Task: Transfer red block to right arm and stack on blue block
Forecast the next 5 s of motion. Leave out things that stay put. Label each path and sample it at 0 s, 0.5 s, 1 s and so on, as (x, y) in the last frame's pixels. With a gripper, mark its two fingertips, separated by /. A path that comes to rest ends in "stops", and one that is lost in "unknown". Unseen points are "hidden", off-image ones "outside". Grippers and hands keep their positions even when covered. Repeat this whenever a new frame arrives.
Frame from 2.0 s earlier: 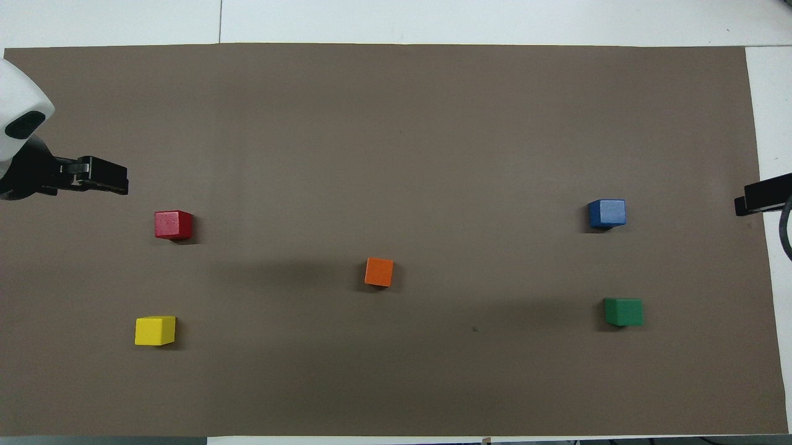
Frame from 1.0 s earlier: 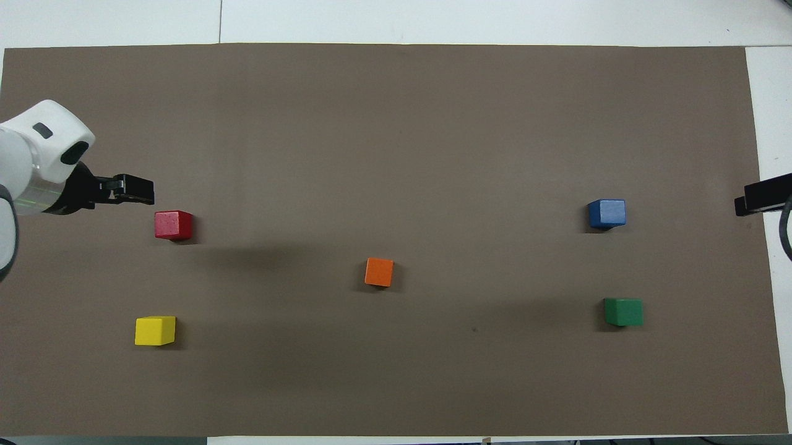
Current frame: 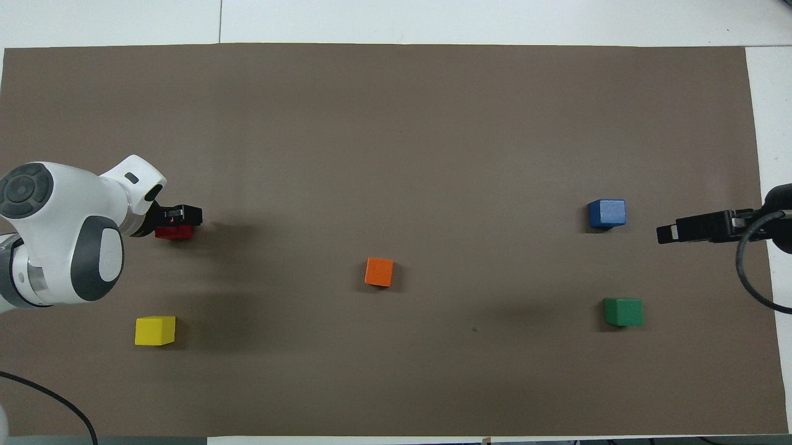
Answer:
red block: (173, 225) (184, 222) (199, 216) (310, 251) (401, 259) (429, 280) (431, 287) (430, 296) stops
robot's left gripper: (193, 217)/(149, 222) (186, 216)/(161, 221) (209, 196)/(181, 213) (322, 229)/(302, 264) (405, 235)/(400, 277) (431, 259)/(428, 299) (431, 263)/(429, 303) (429, 274)/(426, 313) (428, 277)/(425, 316) (430, 276)/(420, 345) (368, 251)/(349, 317)
robot's right gripper: (706, 234)/(660, 235) (641, 255)/(633, 262) (565, 259)/(582, 264) (495, 278)/(538, 289) (444, 294)/(498, 307) (418, 304)/(475, 316) (403, 308)/(460, 319) (404, 312)/(451, 321) (407, 317)/(441, 323) (409, 316)/(443, 322) (412, 313)/(447, 319)

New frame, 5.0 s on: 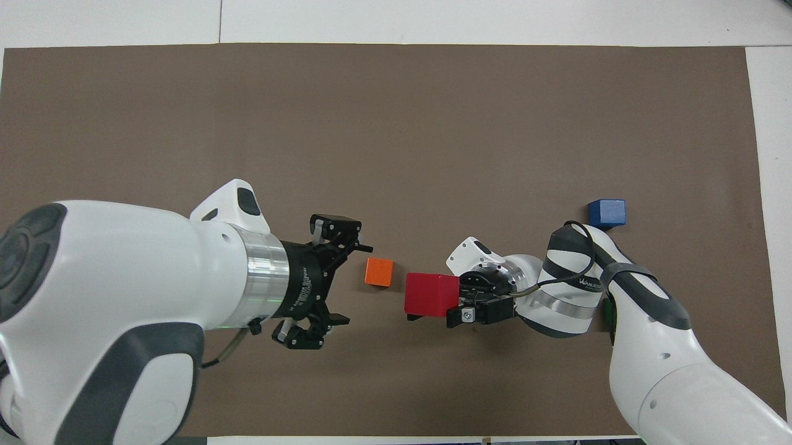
red block: (432, 294) (435, 259) (464, 246) (537, 269) (616, 266) (646, 225) (638, 213) (626, 210) stops
robot's left gripper: (364, 249)/(344, 314) (236, 214)/(194, 261) (145, 225)/(86, 248) (130, 202)/(64, 211) (117, 196)/(52, 199) (132, 197)/(67, 197) (127, 196)/(61, 196) (123, 193)/(56, 193) (120, 186)/(52, 187) (120, 186)/(52, 187) (126, 188)/(59, 189)
robot's right gripper: (412, 313)/(447, 318) (414, 280)/(445, 283) (447, 268)/(470, 269) (530, 289)/(538, 294) (626, 287)/(610, 294) (667, 235)/(636, 239) (654, 224)/(624, 227) (643, 219)/(616, 225) (638, 219)/(612, 224) (638, 219)/(609, 222) (652, 214)/(606, 218)

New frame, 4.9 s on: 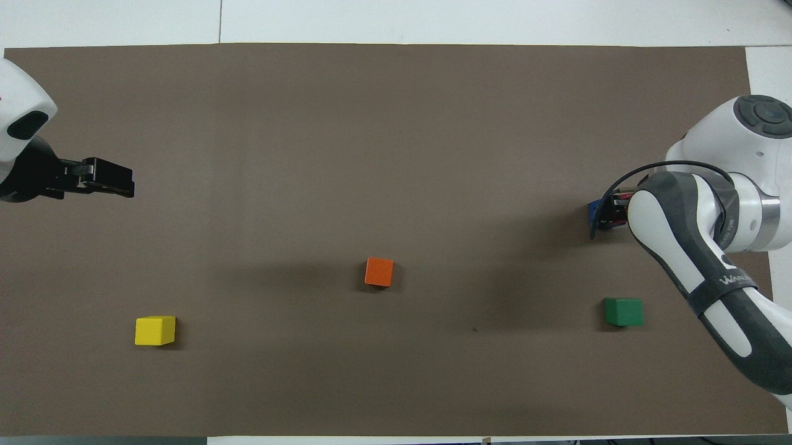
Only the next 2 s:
robot's right gripper: (649, 218)/(604, 221) (701, 177)/(646, 185) (764, 198)/(699, 209) outside/(729, 227) outside/(735, 225)

